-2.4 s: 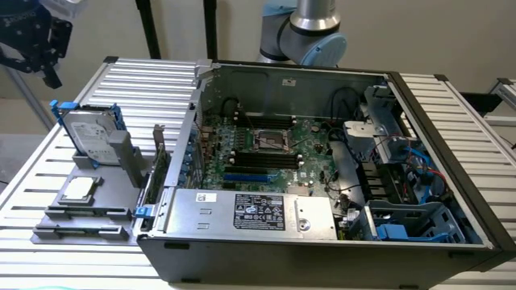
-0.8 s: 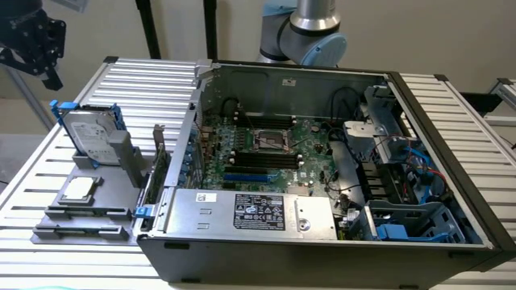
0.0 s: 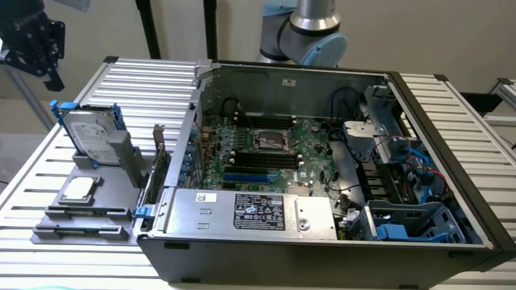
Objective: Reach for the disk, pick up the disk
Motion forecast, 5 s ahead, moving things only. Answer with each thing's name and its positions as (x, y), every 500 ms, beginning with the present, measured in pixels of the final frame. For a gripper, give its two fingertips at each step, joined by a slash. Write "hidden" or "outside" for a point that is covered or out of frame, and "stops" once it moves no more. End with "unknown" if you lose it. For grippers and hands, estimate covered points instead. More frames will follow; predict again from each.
black robot gripper: (56, 90)/(60, 87) (58, 91)/(62, 88) (59, 92)/(63, 89) (57, 94)/(65, 87) (55, 97)/(67, 85) (57, 102)/(69, 88) (59, 106)/(71, 91) (61, 111)/(74, 94) (63, 115)/(76, 97) (65, 118)/(79, 100) (66, 121)/(80, 104)

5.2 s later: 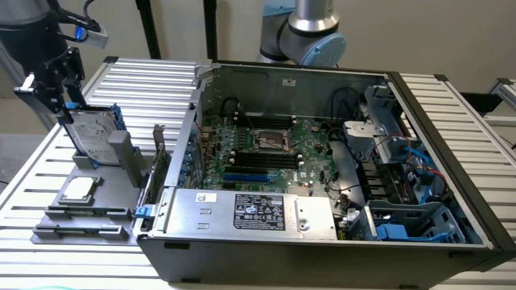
black robot gripper: (67, 122)/(81, 105) (68, 124)/(82, 107) (69, 126)/(82, 108) (70, 126)/(81, 111) (71, 126)/(80, 113) (72, 126)/(79, 116) stops

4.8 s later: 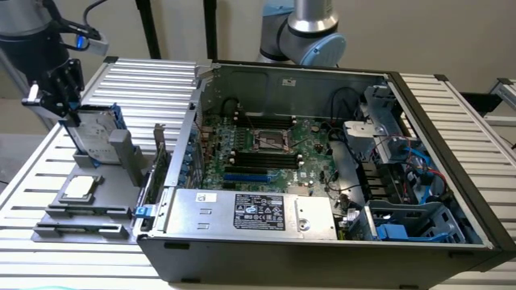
hard disk in blue caddy: (97, 135) (97, 135) (97, 135) (97, 135) (97, 135) (97, 135) (96, 132) (94, 128) (91, 121) (87, 113) (84, 103)
black robot gripper: (73, 125)/(77, 118) (73, 126)/(77, 119) (73, 126)/(77, 119) (73, 126)/(77, 119) (72, 126)/(76, 119) (72, 126)/(76, 118) (70, 123)/(74, 116) (67, 118)/(71, 110) (62, 110)/(66, 102) (58, 100)/(62, 93) (54, 90)/(58, 83)

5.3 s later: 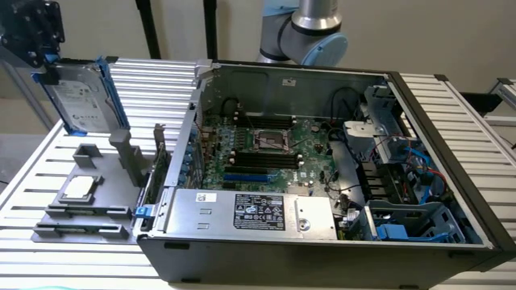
hard disk in blue caddy: (83, 97) (83, 88) (84, 78) (89, 67) (97, 58) (108, 54) (121, 51) (137, 53) (154, 56) (171, 59) (185, 62)
black robot gripper: (52, 84)/(56, 77) (51, 73)/(55, 66) (52, 61)/(56, 55) (56, 50)/(60, 43) (64, 39)/(68, 34) (75, 34)/(79, 28) (89, 30)/(92, 25) (106, 32)/(109, 27) (124, 35)/(126, 29) (141, 38)/(144, 33) (156, 42)/(158, 36)

